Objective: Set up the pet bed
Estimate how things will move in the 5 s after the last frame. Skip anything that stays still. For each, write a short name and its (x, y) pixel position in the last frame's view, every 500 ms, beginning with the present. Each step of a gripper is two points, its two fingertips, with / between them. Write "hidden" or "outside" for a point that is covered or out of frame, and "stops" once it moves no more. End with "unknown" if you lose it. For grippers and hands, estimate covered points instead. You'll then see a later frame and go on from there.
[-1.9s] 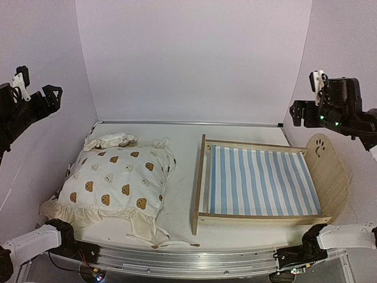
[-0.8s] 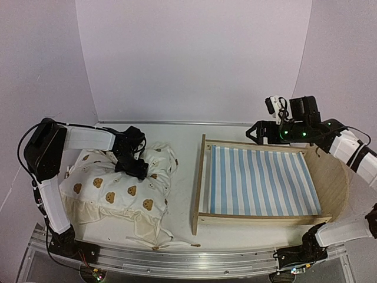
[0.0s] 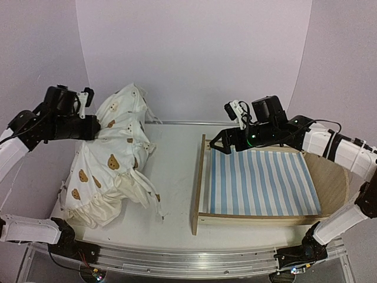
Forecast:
large bear-print cushion with ties: (111, 158) (91, 142) (164, 150) (171, 153) (215, 179) (239, 177) (254, 178) (258, 179) (261, 176) (263, 180) (264, 182)
robot's left gripper: (98, 128)/(99, 128) (87, 104)/(89, 104) (159, 113)/(161, 113) (177, 119)/(178, 119) (161, 118)/(180, 114) (162, 128)/(180, 125) (178, 154)/(191, 148) (203, 144)/(210, 139) (215, 129)/(216, 129) (200, 118)/(213, 114) (199, 153)/(213, 152)
robot's right gripper: (211, 144)/(229, 141) (210, 143)/(228, 141) (208, 114)/(224, 128) (197, 138)/(209, 147) (255, 150)/(256, 151) (295, 153)/(295, 153) (313, 165)/(313, 165) (307, 165)/(309, 165) (312, 160)/(313, 161) (317, 165)/(337, 172) (312, 129)/(336, 130)

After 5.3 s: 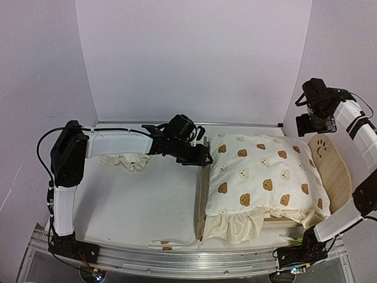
large bear-print cushion with ties: (264, 182) (238, 173) (213, 163) (210, 159) (214, 157) (229, 158) (236, 159) stops
wooden pet bed frame: (270, 183) (244, 176) (219, 168) (217, 165) (221, 162) (234, 162) (240, 162) stops
robot's left gripper: (200, 163)/(211, 163) (190, 148)/(196, 147) (158, 136)/(162, 134) (160, 133)/(164, 131) (156, 148)/(170, 143) (171, 161)/(185, 156) (157, 154)/(173, 149) (139, 152)/(155, 147) (148, 158)/(161, 158) (175, 186)/(181, 191) (187, 190)/(191, 195)
robot's right gripper: (303, 132)/(326, 129) (291, 129)/(314, 128) (278, 137)/(299, 135) (273, 128)/(286, 126) (272, 111)/(293, 105) (206, 153)/(224, 146) (173, 205)/(190, 199) (176, 200)/(187, 200) (181, 194)/(182, 194) (191, 189)/(191, 189) (194, 191)/(194, 191)

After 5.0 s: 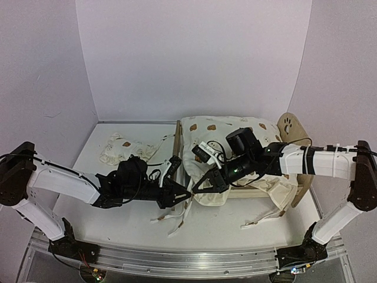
robot's left gripper: (187, 190)/(191, 195) (189, 181)/(190, 182) (189, 145)/(190, 145) (194, 133)/(194, 133) (199, 128)/(200, 129) (202, 128)/(202, 129) (203, 131)/(203, 131) (185, 150)/(186, 151) (179, 162)/(181, 166) (166, 165)/(180, 173) (169, 188)/(178, 188)
robot's right gripper: (194, 191)/(194, 191) (195, 188)/(196, 188) (201, 181)/(201, 181) (203, 173)/(203, 173) (202, 172)/(202, 171) (202, 172)/(202, 171) (201, 174)/(201, 174) (201, 183)/(202, 183) (200, 183)/(200, 183) (192, 185)/(192, 185) (180, 196)/(187, 196)

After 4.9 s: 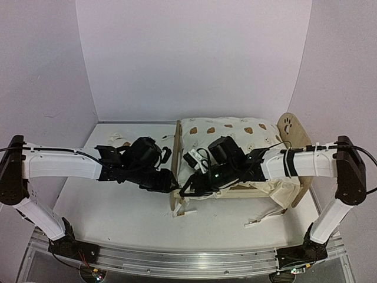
robot's left gripper: (168, 186)/(177, 187) (173, 181)/(178, 181) (173, 180)/(178, 180) (169, 175)/(174, 176) (167, 171)/(172, 172) (166, 170)/(171, 171) (165, 175)/(169, 175) (146, 180)/(163, 180) (166, 211)/(174, 206) (172, 214)/(175, 212) (165, 220)/(166, 219)
robot's right gripper: (181, 194)/(185, 194) (192, 207)/(204, 201) (197, 213)/(205, 206) (183, 202)/(195, 194) (181, 197)/(188, 192) (190, 203)/(190, 203) (195, 219)/(195, 218) (186, 216)/(186, 216) (172, 216)/(172, 215) (167, 218)/(167, 218) (167, 195)/(187, 189)

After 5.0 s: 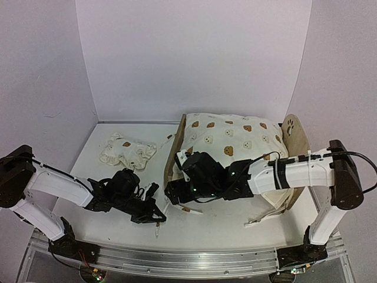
robot's left gripper: (165, 219)/(165, 219) (164, 217)/(164, 217) (161, 216)/(162, 216) (163, 216)/(163, 216) (161, 213)/(162, 212) (161, 213)/(161, 213) (161, 214)/(161, 214) (159, 218)/(160, 218) (160, 186)/(165, 189) (167, 185)/(171, 191) (176, 181)/(179, 186)
robot's right gripper: (166, 193)/(186, 187) (179, 191)/(179, 191) (200, 192)/(202, 190) (192, 207)/(203, 199) (166, 219)/(170, 214) (170, 209)/(177, 200) (177, 200)/(177, 200) (179, 190)/(180, 190) (184, 192)/(184, 192) stops

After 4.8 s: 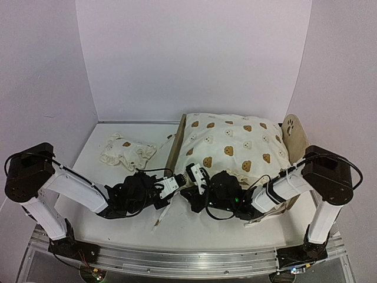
robot's left gripper: (174, 181)/(177, 187) (177, 182)/(179, 184) (177, 178)/(177, 179) (174, 182)/(174, 182) (172, 184)/(172, 184) (172, 185)/(173, 186) (152, 165)/(154, 167) (159, 171)/(161, 173) (164, 173)/(167, 178) (166, 172)/(169, 177) (168, 174)/(168, 174)
robot's right gripper: (182, 192)/(182, 192) (182, 192)/(182, 192) (181, 189)/(182, 189) (178, 183)/(178, 183) (174, 177)/(174, 177) (169, 175)/(170, 175) stops

